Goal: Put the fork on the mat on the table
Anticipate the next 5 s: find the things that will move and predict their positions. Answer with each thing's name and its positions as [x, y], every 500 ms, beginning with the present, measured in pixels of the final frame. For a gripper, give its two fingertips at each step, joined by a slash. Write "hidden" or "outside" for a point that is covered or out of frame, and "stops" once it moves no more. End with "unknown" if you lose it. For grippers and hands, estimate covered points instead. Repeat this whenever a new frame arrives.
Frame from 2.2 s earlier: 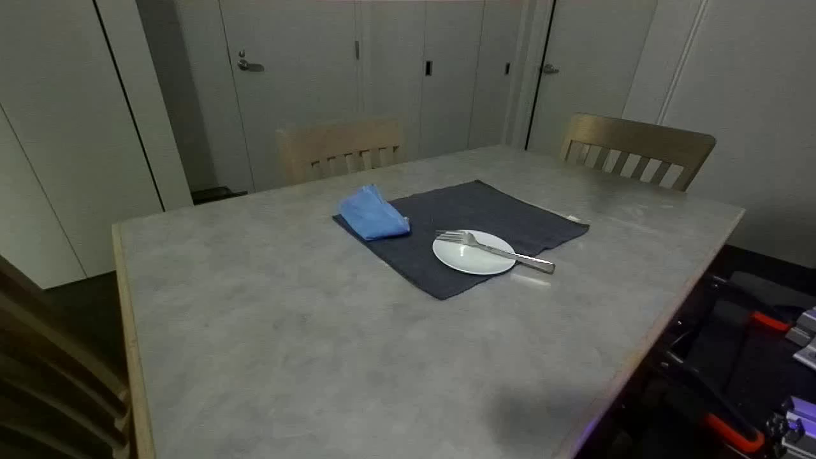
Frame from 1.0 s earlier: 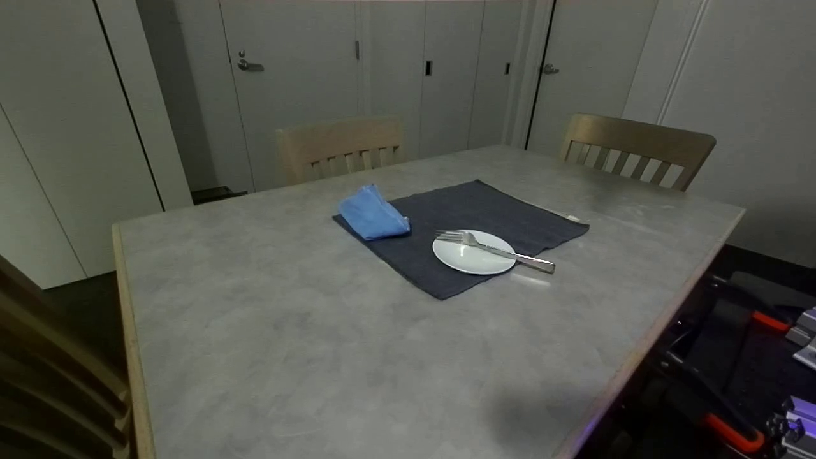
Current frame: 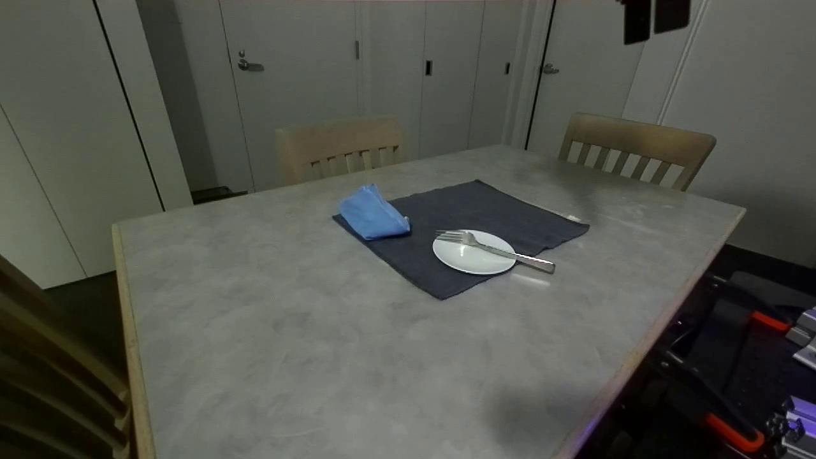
gripper: [636, 41]/[670, 29] [635, 42]/[669, 30] [617, 52]/[650, 45] [604, 76]/[630, 75] [597, 112]/[612, 120] [589, 154]/[595, 167] [590, 174]/[594, 188] [572, 191]/[580, 209] [553, 222]/[563, 242] [550, 251]/[560, 272] [549, 253]/[558, 276]

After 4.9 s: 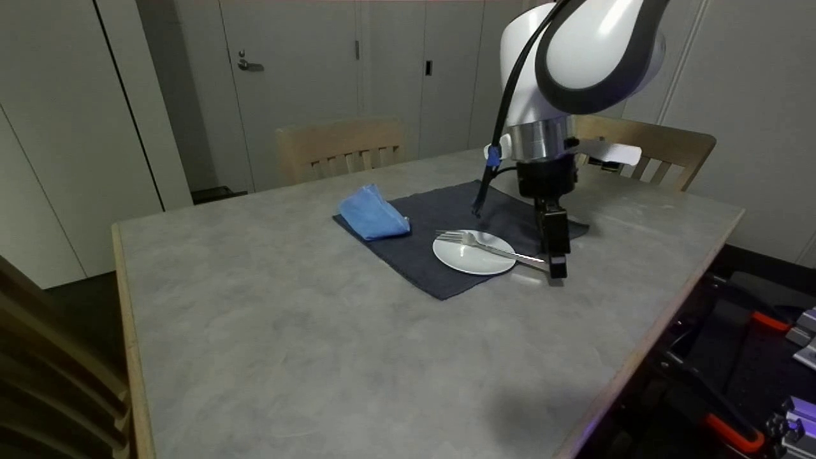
silver fork: [495, 250] [495, 250] [495, 250] [495, 250] [495, 250] [495, 250] [495, 250] [494, 249] [493, 246] [493, 237] [496, 220]
gripper: [549, 253]/[559, 275] [542, 253]/[543, 279] [544, 251]/[542, 278] [549, 249]/[546, 277] [552, 252]/[549, 280] [543, 261]/[540, 279] [530, 265]/[527, 273] [526, 266]/[526, 267] [525, 265]/[525, 266] [521, 258]/[521, 259] [523, 241]/[522, 241]

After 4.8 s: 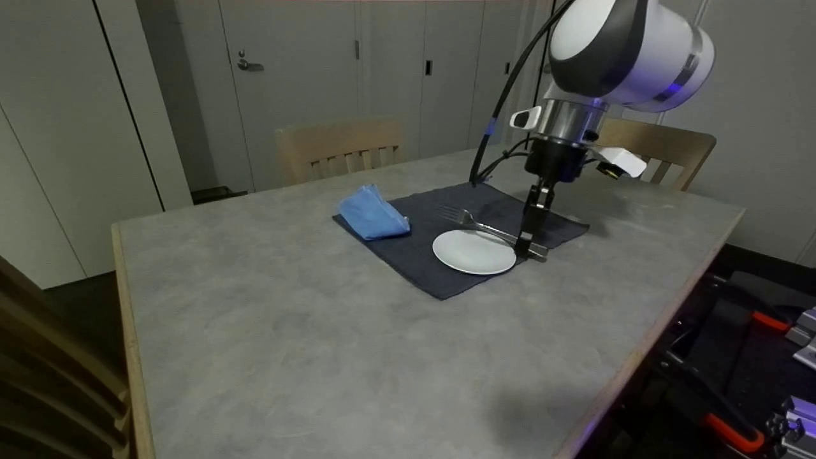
silver fork: [493, 231] [501, 203] [520, 201] [529, 195] [504, 187] [492, 198] [485, 204] [483, 206] [485, 210] [488, 213] [489, 215]
gripper: [521, 250]/[521, 250] [529, 229]/[529, 229] [548, 229]/[548, 229] [554, 223]/[554, 223] [523, 215]/[523, 215] [510, 226]/[510, 225] [502, 228]/[502, 227] [501, 228]/[500, 227] [504, 230]/[504, 230] [510, 232]/[510, 232] [514, 231]/[509, 227]

